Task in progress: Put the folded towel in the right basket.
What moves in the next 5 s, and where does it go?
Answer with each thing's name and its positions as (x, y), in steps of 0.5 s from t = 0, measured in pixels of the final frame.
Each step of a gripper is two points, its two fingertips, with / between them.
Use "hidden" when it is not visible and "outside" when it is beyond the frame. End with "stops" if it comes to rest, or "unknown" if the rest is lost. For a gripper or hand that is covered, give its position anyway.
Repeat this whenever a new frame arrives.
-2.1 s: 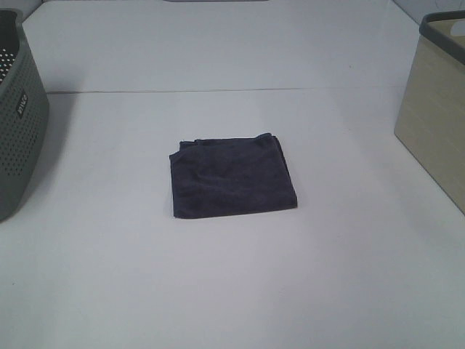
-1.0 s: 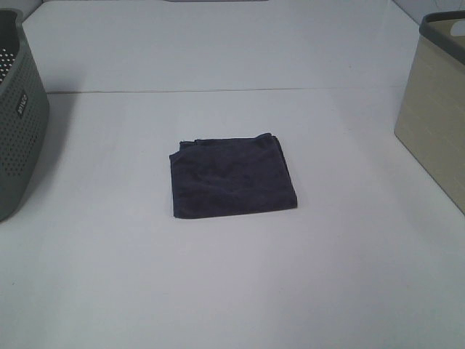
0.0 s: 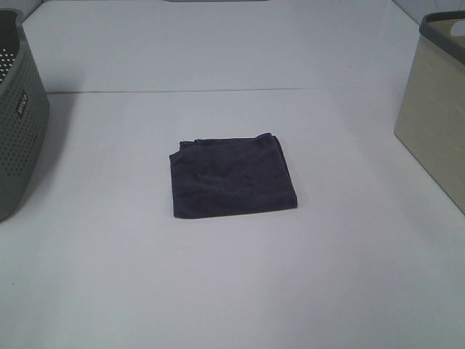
dark folded towel: (232, 177) (232, 177) (232, 177) (232, 177) (232, 177) (232, 177) (232, 177) (232, 177) (227, 178) (193, 190) (239, 156)
black robot gripper: outside outside outside outside outside (358, 73)/(419, 107) (281, 136)/(331, 157) (264, 146)/(310, 165) (231, 152)/(273, 168) (215, 176)/(231, 180) outside

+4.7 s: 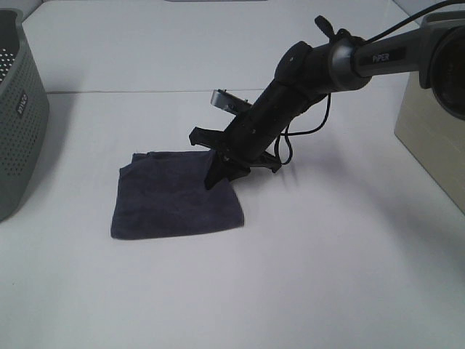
dark folded towel: (177, 195) (294, 123) (412, 51) hidden hidden hidden hidden hidden hidden hidden hidden

